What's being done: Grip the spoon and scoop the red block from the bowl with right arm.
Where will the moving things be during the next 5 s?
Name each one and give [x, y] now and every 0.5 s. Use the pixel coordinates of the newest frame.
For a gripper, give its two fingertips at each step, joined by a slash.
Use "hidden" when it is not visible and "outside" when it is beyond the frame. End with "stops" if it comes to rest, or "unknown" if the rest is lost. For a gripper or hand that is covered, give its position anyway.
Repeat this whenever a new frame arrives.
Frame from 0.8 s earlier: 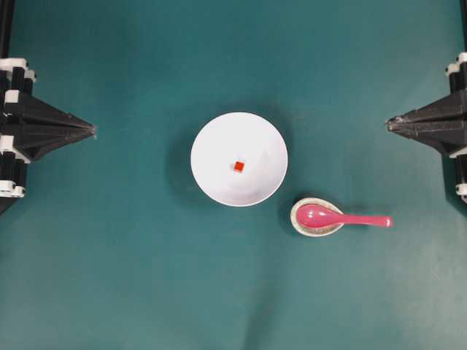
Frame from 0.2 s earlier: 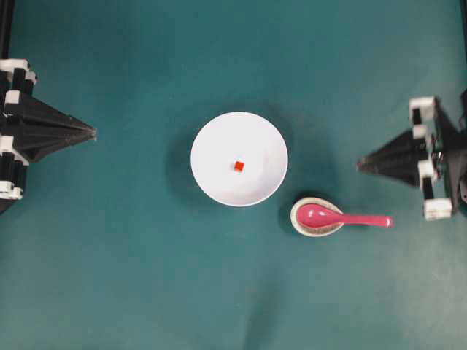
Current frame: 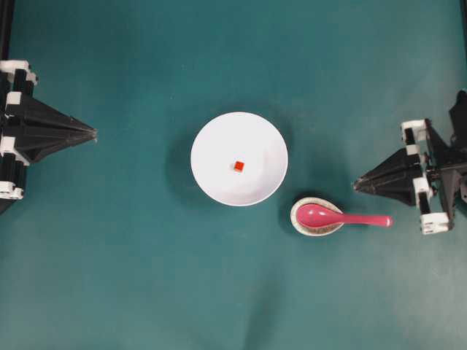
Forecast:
pink spoon: [341, 218] [341, 218] [341, 218] [341, 218] [340, 217] [333, 217] [306, 187] [279, 168] [274, 164] [275, 161] [263, 161]
small red block: [239, 166] [239, 166] [239, 166] [239, 166] [239, 166] [239, 166] [239, 166] [239, 166] [239, 166] [239, 166] [232, 159]
robot's left gripper: [69, 112]/[68, 120] [70, 113]/[69, 121] [73, 115]/[72, 123] [74, 116]/[73, 124] [74, 116]/[73, 124] [76, 117]/[74, 125] stops
robot's right gripper: [361, 200]/[358, 182] [359, 236]/[357, 205] [362, 243]/[362, 212] [361, 244]/[360, 212] [358, 240]/[357, 207] [356, 236]/[354, 211] [328, 209]/[328, 181] [294, 159]/[298, 136] [279, 172]/[283, 149] [284, 168]/[288, 144] [268, 172]/[271, 149]

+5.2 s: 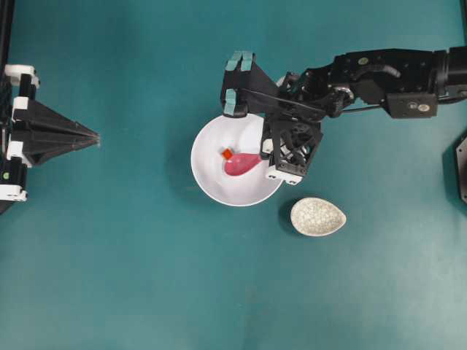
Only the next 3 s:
pink spoon: [255, 160] [257, 157] [249, 147] [245, 140] [241, 133] [245, 125] [254, 117]
small red block: [227, 154] [228, 153] [218, 146] [213, 138] [208, 130] [213, 122] [225, 114]
robot's right gripper: [258, 169]/[261, 146] [260, 166]/[263, 143] [251, 157]/[255, 133] [237, 150]/[244, 127] [245, 154]/[253, 131] [270, 130]/[275, 102] [279, 129]/[283, 100]

